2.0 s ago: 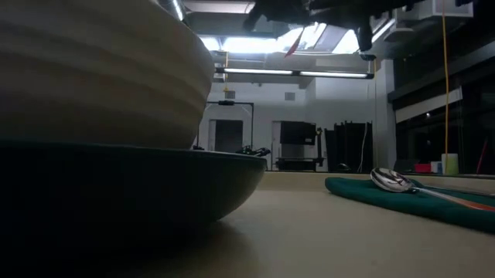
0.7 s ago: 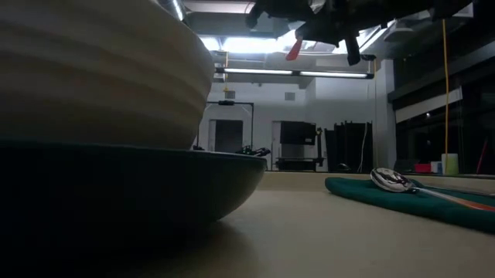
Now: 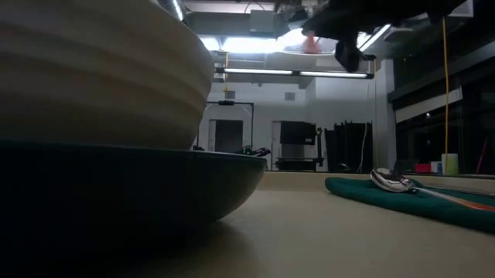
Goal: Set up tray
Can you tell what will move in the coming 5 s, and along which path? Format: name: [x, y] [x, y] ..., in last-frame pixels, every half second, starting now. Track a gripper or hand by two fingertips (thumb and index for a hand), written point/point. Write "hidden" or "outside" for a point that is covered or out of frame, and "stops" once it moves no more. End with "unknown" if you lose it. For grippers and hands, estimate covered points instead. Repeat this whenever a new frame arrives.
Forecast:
fork with orange handle: [311, 39] [387, 22] [429, 91] [429, 142] [432, 168] [429, 149] [429, 105] [362, 27] [333, 8] [338, 5] [347, 8]
human hand: outside outside outside [229, 78]/[234, 73] [259, 85]/[265, 79] [285, 85]/[290, 81] [316, 86]/[329, 83] [352, 89]/[364, 86] [370, 84]/[383, 85] [366, 80]/[378, 82] [344, 67]/[355, 66]
robot's right gripper: [295, 29]/[295, 30] [370, 27]/[370, 29] [398, 92]/[399, 94] [396, 156]/[397, 158] [407, 180]/[408, 182] [420, 163]/[421, 165] [434, 130]/[435, 132] [360, 19]/[360, 21] outside outside outside

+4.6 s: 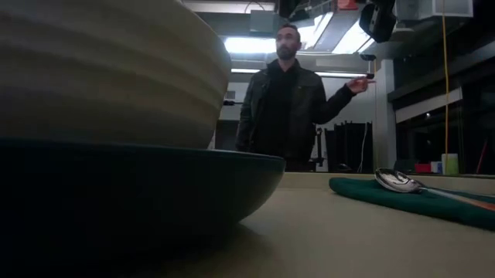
fork with orange handle: [339, 5] [350, 9] [360, 13] hidden hidden hidden hidden [435, 42] [433, 100] [432, 154] [433, 167]
human hand: [365, 79]/[377, 82] [339, 64]/[350, 62] [312, 49]/[323, 42] outside outside outside outside outside outside outside outside
robot's left gripper: outside outside outside outside outside outside outside [355, 31]/[355, 31] [375, 94]/[375, 93] [359, 112]/[359, 112] [368, 129]/[368, 129]
robot's right gripper: outside outside [346, 6]/[346, 7] [347, 3]/[347, 5] outside outside/[357, 13] [425, 60]/[426, 82] [461, 95]/[465, 105] [490, 99]/[486, 104] [481, 90]/[478, 97] [480, 87]/[477, 95]

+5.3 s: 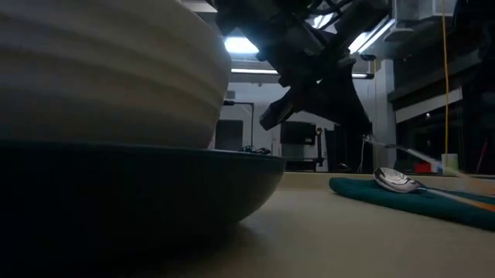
fork with orange handle: [435, 164] [432, 171] [434, 183] [434, 186] [432, 192] [429, 195] stops
robot's left gripper: [367, 130]/[367, 130] [358, 137]/[358, 137] [363, 151]/[363, 151] [364, 162]/[365, 162] [360, 164]/[365, 161] [353, 168]/[365, 160] [354, 19]/outside outside outside outside [159, 18]/[152, 5]
robot's right gripper: [480, 87]/[477, 95] [480, 87]/[477, 95] [480, 87]/[477, 95] [482, 87]/[478, 94] [483, 87]/[478, 94] [485, 87]/[479, 95] [482, 86]/[475, 93] [436, 59]/[435, 67] [399, 31]/[407, 32] [421, 47]/[430, 49] [411, 45]/[418, 49]

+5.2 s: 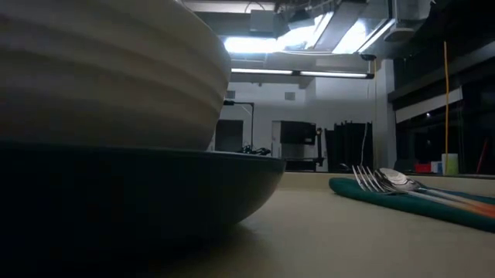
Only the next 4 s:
robot's left gripper: [154, 22]/[146, 9] [154, 32]/[146, 19] outside outside stops
robot's right gripper: [411, 46]/[418, 49] [411, 47]/[417, 48] [393, 58]/[397, 59] [381, 32]/[376, 45] [382, 63]/[377, 80] [389, 77]/[383, 88] [394, 66]/[387, 77] stops

